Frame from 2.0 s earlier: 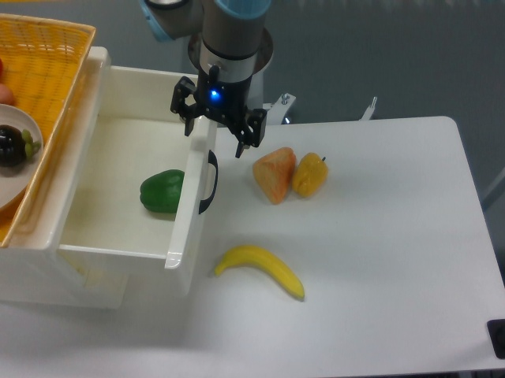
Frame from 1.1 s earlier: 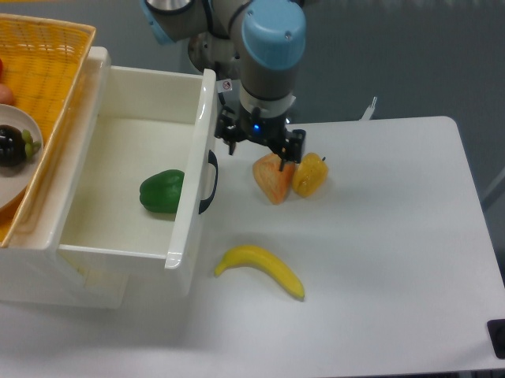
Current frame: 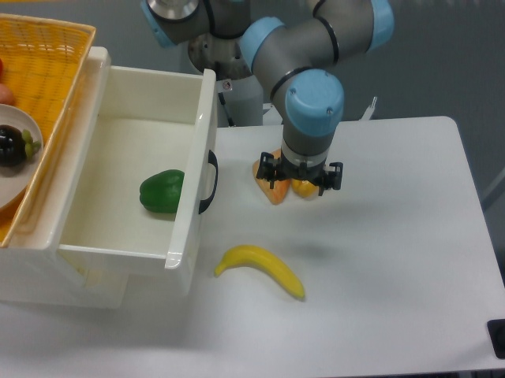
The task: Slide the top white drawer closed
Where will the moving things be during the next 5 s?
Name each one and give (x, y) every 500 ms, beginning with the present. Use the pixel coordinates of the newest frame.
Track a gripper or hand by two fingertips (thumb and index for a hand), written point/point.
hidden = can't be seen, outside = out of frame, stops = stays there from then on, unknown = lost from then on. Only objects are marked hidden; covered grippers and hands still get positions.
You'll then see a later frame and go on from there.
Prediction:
white drawer with black handle: (138, 173) (138, 173) (138, 173) (138, 173) (138, 173) (138, 173) (134, 171) (126, 170) (119, 171) (114, 172) (114, 172)
green bell pepper: (164, 191) (164, 191) (164, 191) (164, 191) (164, 191) (164, 191) (159, 189) (151, 188) (143, 189) (137, 190) (137, 190)
gripper: (319, 190)/(274, 184) (300, 209)/(257, 203) (293, 215)/(251, 208) (283, 216)/(241, 208) (275, 215)/(233, 206) (272, 215)/(230, 206) (265, 213)/(223, 203) (255, 213)/(212, 202) (249, 213)/(207, 202) (244, 214)/(202, 202) (263, 216)/(219, 205)

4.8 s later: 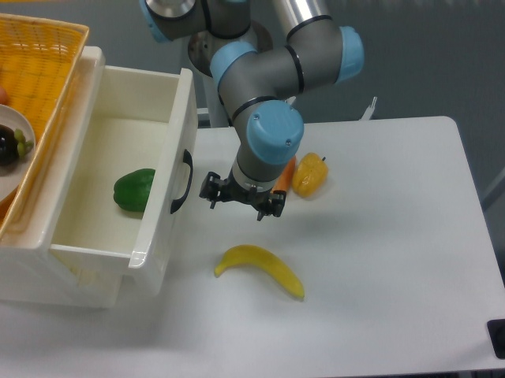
white drawer with black handle: (114, 172) (114, 172) (114, 172) (114, 172) (109, 171) (101, 170) (91, 167) (81, 165) (69, 164) (53, 163) (45, 163)
green bell pepper: (137, 190) (137, 190) (137, 190) (137, 190) (132, 189) (125, 188) (115, 186) (104, 184) (91, 182) hidden hidden
human hand: outside outside (98, 350)/(120, 344) (92, 323)/(113, 299) (95, 308)/(110, 290) stops
gripper: (259, 215)/(215, 204) (261, 217)/(218, 207) (253, 220)/(211, 210) (247, 220)/(205, 209) (239, 220)/(197, 207) (230, 220)/(188, 206) (220, 219)/(178, 204) (208, 214)/(166, 198) (197, 211)/(155, 194) (180, 207)/(138, 190) (171, 205)/(129, 188)

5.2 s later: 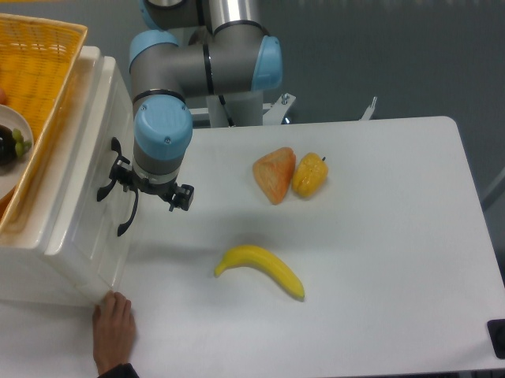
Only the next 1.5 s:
human hand: (97, 307)/(110, 292) (97, 308)/(110, 293) (101, 315)/(109, 295) (105, 321)/(108, 296)
gripper: (170, 206)/(128, 188) (175, 207)/(133, 190) (238, 211)/(197, 193) (324, 201)/(280, 185)

